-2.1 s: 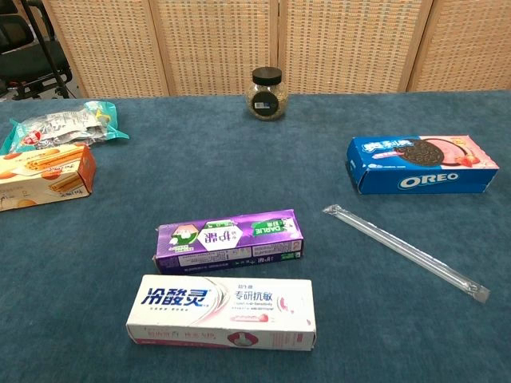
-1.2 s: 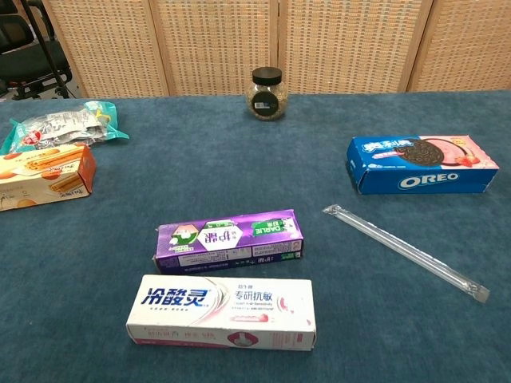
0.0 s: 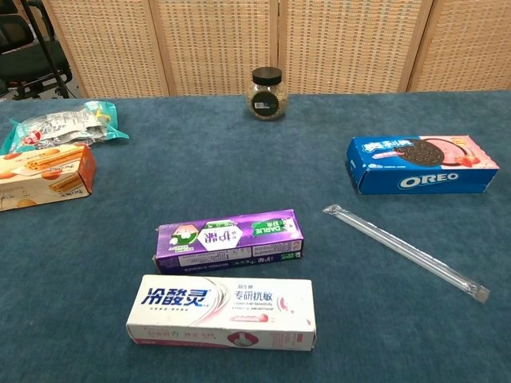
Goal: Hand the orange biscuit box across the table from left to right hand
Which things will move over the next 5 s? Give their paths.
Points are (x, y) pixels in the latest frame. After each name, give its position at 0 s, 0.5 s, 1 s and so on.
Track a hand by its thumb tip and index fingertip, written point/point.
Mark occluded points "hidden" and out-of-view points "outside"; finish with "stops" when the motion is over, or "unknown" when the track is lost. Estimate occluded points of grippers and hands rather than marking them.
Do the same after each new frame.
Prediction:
orange biscuit box: (42, 176) (42, 176) (42, 176) (42, 175) (45, 170) (62, 149) (114, 130) (191, 124) (235, 147) (266, 162) (279, 171)
left robot hand: outside outside (0, 190)/(21, 135) (3, 193)/(41, 146) (18, 188)/(40, 143) (48, 167)/(69, 120) (110, 146)/(127, 96) (188, 136)/(199, 88) (232, 160)/(240, 113) (260, 179)/(271, 130) (255, 170)/(271, 113)

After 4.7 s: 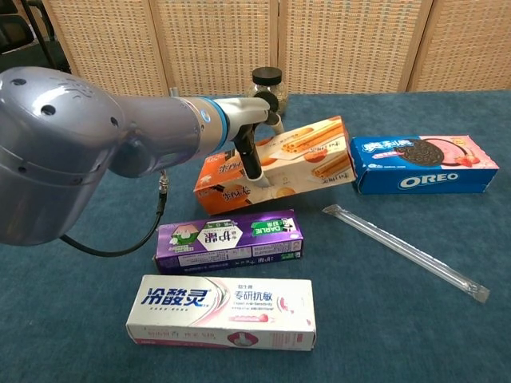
orange biscuit box: (275, 166) (281, 175) (287, 182) stops
left robot hand: (267, 185)/(281, 134) (247, 160)/(264, 99) (205, 124)/(227, 51) (37, 123)/(65, 31) outside outside outside outside outside outside outside
right robot hand: outside outside outside outside outside outside outside (440, 167)/(399, 89) (395, 176)/(368, 101) (346, 185)/(331, 113) (318, 202)/(306, 134)

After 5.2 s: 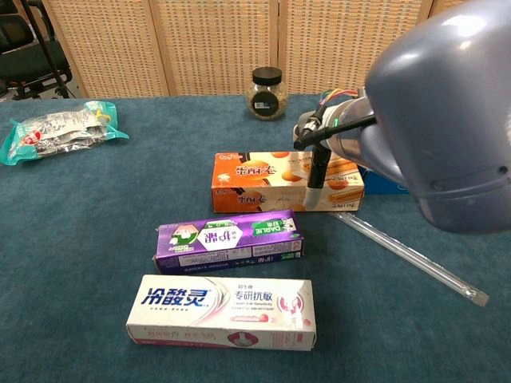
orange biscuit box: (287, 182) (284, 182) (287, 191) (298, 177) (335, 135) (415, 95) (473, 81) (498, 99) (503, 108) (497, 121) (495, 149)
clear wrapped straw: (409, 255) (408, 255) (425, 266) (423, 266) stops
right robot hand: (307, 208)/(295, 142) (291, 211)/(278, 147) (291, 209)/(284, 160) (301, 193)/(294, 146) (337, 151)/(329, 105) (418, 109)/(415, 65) (492, 91)/(498, 46) outside outside outside outside

